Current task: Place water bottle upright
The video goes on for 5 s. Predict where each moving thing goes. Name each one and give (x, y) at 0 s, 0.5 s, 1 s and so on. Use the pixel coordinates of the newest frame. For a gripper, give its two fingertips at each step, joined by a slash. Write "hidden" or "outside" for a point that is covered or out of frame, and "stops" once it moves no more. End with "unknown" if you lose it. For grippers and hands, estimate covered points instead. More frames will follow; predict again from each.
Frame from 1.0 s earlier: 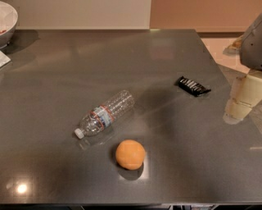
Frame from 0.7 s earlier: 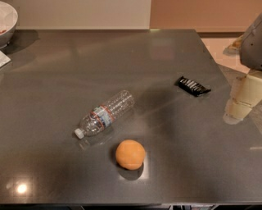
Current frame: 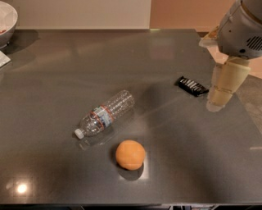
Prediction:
clear plastic water bottle: (106, 115) (106, 115) (106, 115) (106, 115) (106, 115) (106, 115) (106, 115) (106, 113) (106, 110) (104, 101) (100, 92)
robot gripper with cream fingers: (212, 109)/(201, 43) (187, 106)/(169, 42) (165, 110)/(139, 50) (146, 116)/(115, 61) (132, 123)/(98, 74) (117, 130)/(82, 87) (110, 137)/(73, 97) (101, 132)/(81, 110) (97, 128)/(84, 114) (94, 117)/(81, 102) (89, 104)/(77, 89)

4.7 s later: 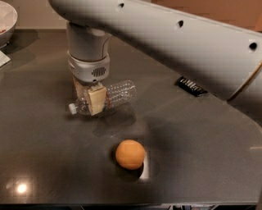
clear plastic water bottle: (104, 98) (98, 89) (94, 85) (92, 85) (88, 83) (85, 82) (83, 84) (82, 88) (82, 91) (82, 93) (82, 94)
robot gripper with cream fingers: (93, 113)/(80, 98) (87, 99)/(75, 84) (81, 91)/(72, 76) (77, 87)/(71, 71) (72, 82)/(71, 64) (72, 80)/(73, 62) (71, 81)/(74, 63) (72, 84)/(75, 65) (73, 87)/(76, 68) (74, 90)/(78, 71) (74, 91)/(78, 72)

